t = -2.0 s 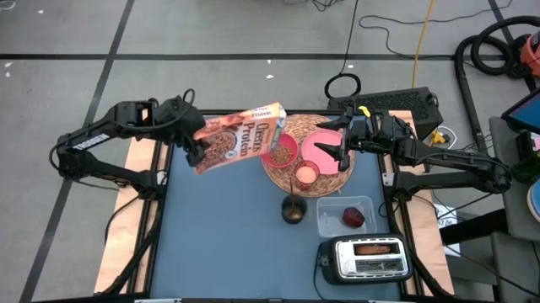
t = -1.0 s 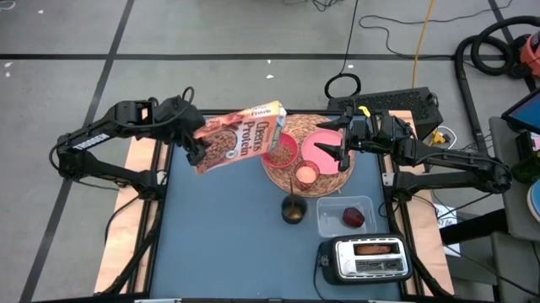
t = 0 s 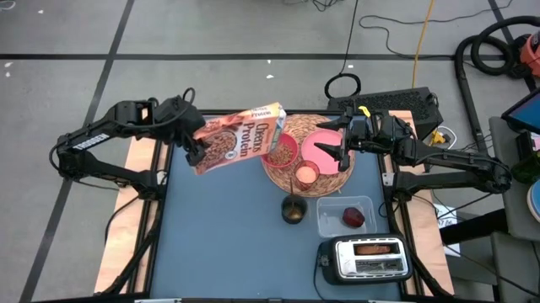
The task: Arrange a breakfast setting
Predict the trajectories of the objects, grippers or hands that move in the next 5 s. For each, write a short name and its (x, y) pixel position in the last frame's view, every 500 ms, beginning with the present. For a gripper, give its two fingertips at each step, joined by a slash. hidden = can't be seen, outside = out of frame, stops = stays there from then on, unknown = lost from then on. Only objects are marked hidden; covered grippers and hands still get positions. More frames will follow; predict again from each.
orange Cheerios cereal box: (239, 138) (239, 136) (238, 135) (234, 129) (228, 119) (230, 113) (244, 110) (259, 107) (263, 108) (266, 110) (270, 113)
robot's left gripper: (204, 135)/(209, 145) (205, 134)/(210, 144) (205, 135)/(211, 144) (195, 131)/(200, 141) (192, 125)/(196, 135) (196, 121)/(200, 133) (217, 125)/(218, 138) (232, 126)/(232, 138) (238, 128)/(238, 140) (239, 131)/(238, 143) (241, 131)/(241, 145)
robot's right gripper: (315, 142)/(317, 125) (315, 142)/(317, 125) (315, 142)/(317, 125) (315, 142)/(317, 125) (315, 142)/(317, 125) (315, 142)/(317, 125) (314, 142)/(315, 126) (302, 144)/(302, 128) (289, 146)/(289, 129) (276, 146)/(274, 131) (275, 141)/(274, 133)

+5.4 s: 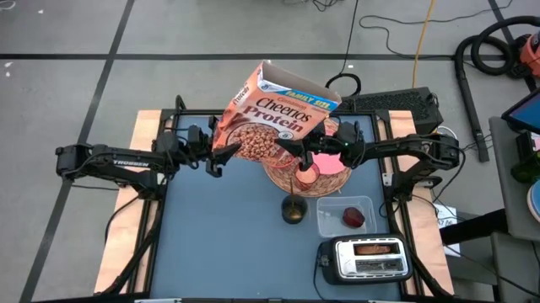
orange Cheerios cereal box: (273, 115) (275, 114) (281, 118) (282, 121) (282, 124) (283, 125) (283, 126) (286, 124) (290, 121) (289, 121) (280, 124)
robot's left gripper: (241, 131)/(241, 145) (244, 134)/(244, 147) (247, 136)/(247, 149) (249, 140)/(249, 153) (251, 146)/(251, 159) (251, 148)/(251, 160) (252, 148)/(251, 161) (251, 146)/(251, 158) (249, 139)/(250, 158) (234, 120)/(235, 142) (233, 119)/(234, 141)
robot's right gripper: (275, 140)/(274, 134) (279, 136)/(278, 131) (289, 138)/(288, 133) (290, 141)/(290, 136) (293, 141)/(292, 136) (293, 141)/(292, 136) (294, 139)/(294, 134) (294, 138)/(294, 133) (295, 137)/(296, 132) (298, 140)/(298, 135) (291, 145)/(291, 140)

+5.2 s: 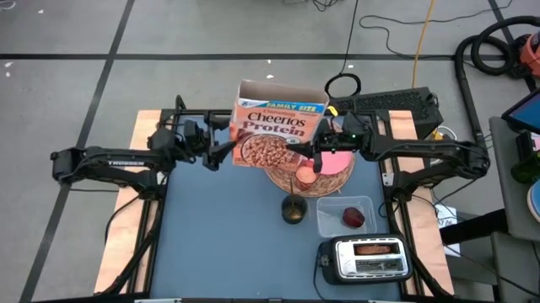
orange Cheerios cereal box: (277, 125) (271, 125) (270, 125) (269, 126) (268, 125) (248, 103) (233, 88) (245, 97) (256, 107) (257, 110) (256, 112)
robot's left gripper: (236, 121)/(237, 142) (240, 126)/(240, 148) (241, 129)/(241, 146) (240, 130)/(240, 136) (240, 132)/(240, 133) (223, 118)/(223, 118) (212, 103)/(212, 103) (230, 109)/(230, 109) (242, 115)/(242, 115) (242, 119)/(242, 119) (241, 122)/(242, 123)
robot's right gripper: (286, 144)/(286, 139) (279, 144)/(279, 139) (279, 143)/(279, 138) (279, 143)/(279, 138) (279, 143)/(279, 135) (293, 132)/(294, 119) (307, 129)/(308, 115) stops

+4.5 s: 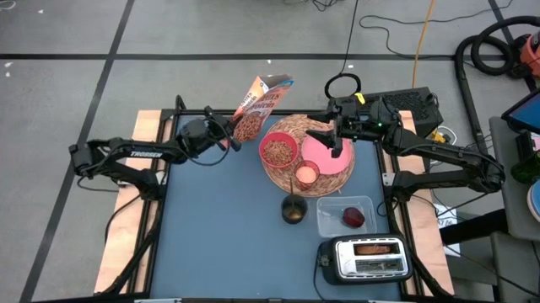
orange Cheerios cereal box: (257, 110) (256, 112) (253, 114) (251, 114) (246, 115) (245, 114) (238, 120) (234, 123) stops
robot's left gripper: (242, 119)/(242, 119) (241, 122)/(242, 123) (239, 129)/(239, 130) (236, 126)/(242, 133) (233, 123)/(240, 133) (227, 117)/(235, 127) (224, 115)/(231, 125) (224, 119)/(231, 129) (224, 119)/(231, 129) (222, 117)/(233, 131) (215, 111)/(228, 127)

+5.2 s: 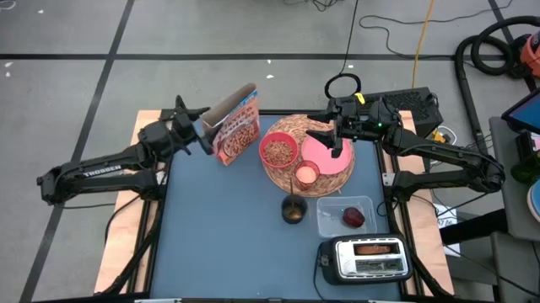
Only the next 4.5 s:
robot's left gripper: (211, 109)/(223, 124) (204, 101)/(216, 117) (211, 120)/(215, 144) (222, 141)/(220, 165) (223, 146)/(220, 170) stops
robot's right gripper: (307, 129)/(308, 115) (307, 129)/(308, 116) (334, 144)/(327, 128) (364, 171)/(350, 155) (355, 180)/(347, 165) (356, 211)/(355, 199) (367, 237)/(370, 225) (375, 250)/(377, 240) (373, 254)/(375, 245) (371, 255)/(373, 246)

